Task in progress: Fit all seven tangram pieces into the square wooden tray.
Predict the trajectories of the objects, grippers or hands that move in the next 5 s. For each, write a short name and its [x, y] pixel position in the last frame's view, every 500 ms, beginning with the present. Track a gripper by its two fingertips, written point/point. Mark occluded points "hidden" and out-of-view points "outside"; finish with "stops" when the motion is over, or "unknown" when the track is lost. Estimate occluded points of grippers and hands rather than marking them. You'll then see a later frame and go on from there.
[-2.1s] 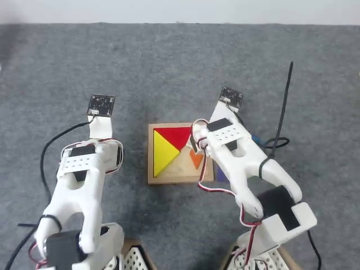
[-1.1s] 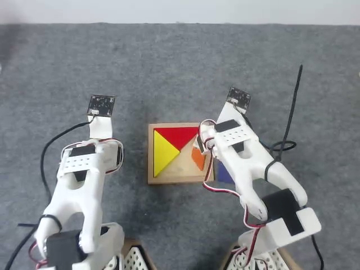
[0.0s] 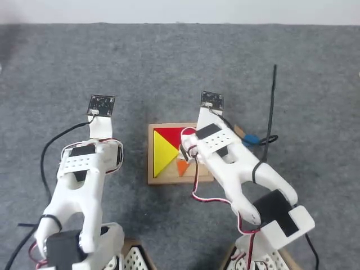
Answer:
orange parallelogram piece: [185, 160] [182, 161] [182, 161] [182, 161] [182, 161] [183, 160] [183, 160] [183, 160] [194, 157] [196, 161] [199, 160]
right gripper: [187, 158]/[195, 159] [191, 159]/[199, 160] [189, 160]/[197, 160] [192, 159]/[200, 160] [198, 159]/[206, 160] [197, 158]/[205, 159] [194, 158]/[201, 159] [185, 159]/[193, 160] [197, 156]/[205, 157] [206, 166]/[214, 167] [190, 155]/[198, 157]

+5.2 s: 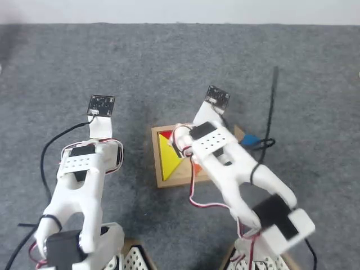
orange parallelogram piece: [200, 159] [200, 159] [202, 159] [205, 159] [204, 158] [199, 152] [194, 146] [193, 147] [190, 143] [192, 140] [194, 139]
square wooden tray: [187, 154] [187, 154] [187, 154] [187, 154] [186, 153] [184, 148] [182, 144] stops
large yellow triangle: [170, 156] [170, 156] [170, 156] [170, 156] [170, 155] [167, 151] [165, 147] stops
large red triangle: [184, 137] [184, 137] [184, 137] [184, 137] [184, 136] [180, 132] [177, 128] stops
right gripper: [184, 150]/[192, 154] [181, 148]/[190, 153] [185, 150]/[194, 154] [191, 150]/[202, 155] [195, 152]/[208, 158] [193, 147]/[206, 153] [192, 144]/[203, 149] [193, 147]/[202, 148] [193, 144]/[202, 144] [192, 140]/[202, 141] [185, 137]/[199, 138]

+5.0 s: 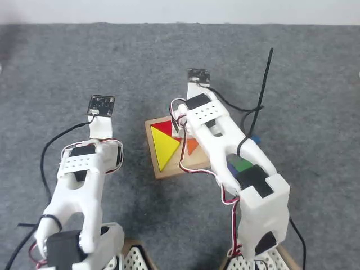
orange parallelogram piece: [194, 139] [194, 139] [195, 140] [195, 140] [191, 146] [194, 149] [190, 148] [188, 150] [190, 150] [197, 148] [197, 148]
right gripper: [185, 137]/[199, 138] [184, 135]/[200, 138] [184, 134]/[200, 138] [186, 134]/[201, 140] [185, 141]/[197, 144] [189, 145]/[199, 147] [184, 144]/[196, 146] [181, 145]/[193, 147] [188, 145]/[199, 147] [194, 143]/[205, 145] [185, 147]/[202, 149]

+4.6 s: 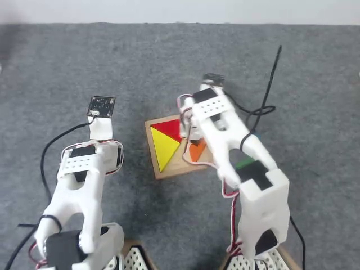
orange parallelogram piece: [198, 148] [197, 148] [201, 148] [199, 143] [234, 136] [267, 132] [276, 133] [274, 130] [271, 124] [270, 126] [264, 128]
large yellow triangle: [164, 147] [164, 147] [169, 150] stops
right gripper: [195, 143]/[206, 145] [183, 149]/[201, 151] [186, 146]/[208, 149] [190, 141]/[206, 143] [229, 137]/[240, 135] [263, 135]/[271, 129] [270, 135]/[280, 129] [272, 130]/[282, 125] [276, 125]/[285, 120] [282, 121]/[290, 117] [270, 121]/[279, 117]

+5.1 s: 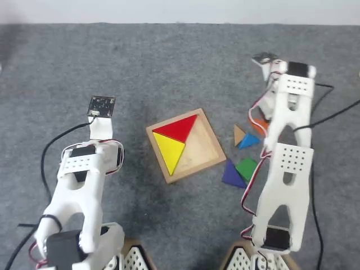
orange parallelogram piece: [263, 128] [257, 136] [256, 136] [257, 134] [259, 130] [221, 135] [179, 142] [180, 151] [193, 149] [199, 148] [201, 144]
small blue triangle: [248, 141] [247, 149] [247, 148] [247, 144] [249, 144] [249, 145] [249, 145] [249, 145] [249, 145] hidden [249, 145]
right gripper: [267, 121]/[276, 118] [258, 140]/[269, 135] [255, 142]/[266, 136] [254, 138]/[264, 132] [255, 132]/[264, 128] [215, 138]/[226, 135] [173, 144]/[184, 140] [173, 148]/[185, 144] [186, 142]/[201, 138] [195, 143]/[208, 138] [198, 144]/[210, 139]

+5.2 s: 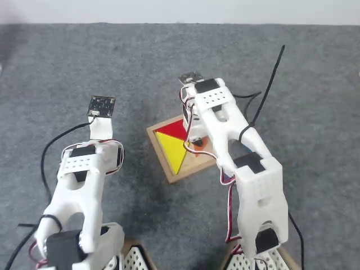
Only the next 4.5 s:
orange parallelogram piece: [201, 141] [201, 135] [201, 133] [205, 134] [207, 125] [209, 120] [211, 119] [210, 119] [199, 122] [177, 127]
square wooden tray: [187, 145] [190, 143] [190, 143] [191, 142] [196, 138] [199, 135] [200, 134] [200, 134] [190, 134] [167, 136]
large yellow triangle: [174, 150] [175, 149] [175, 149] [177, 149] [184, 147] [188, 143] [188, 141] [188, 141] [177, 142] [151, 140]
large red triangle: [179, 129] [181, 128] [181, 128] [182, 128] [184, 125] [188, 121] [189, 120] [189, 120] [179, 120] [161, 120]
small tan triangle: hidden [236, 133] [236, 133] [236, 133] [239, 133] [242, 132] stops
right gripper: [199, 144]/[210, 138] [199, 127]/[210, 122] [195, 129]/[207, 124] [201, 137]/[212, 132] [203, 129]/[214, 125] [208, 117]/[218, 114] [217, 115]/[226, 113] [224, 121]/[232, 119] [208, 129]/[216, 127] [182, 137]/[190, 134]

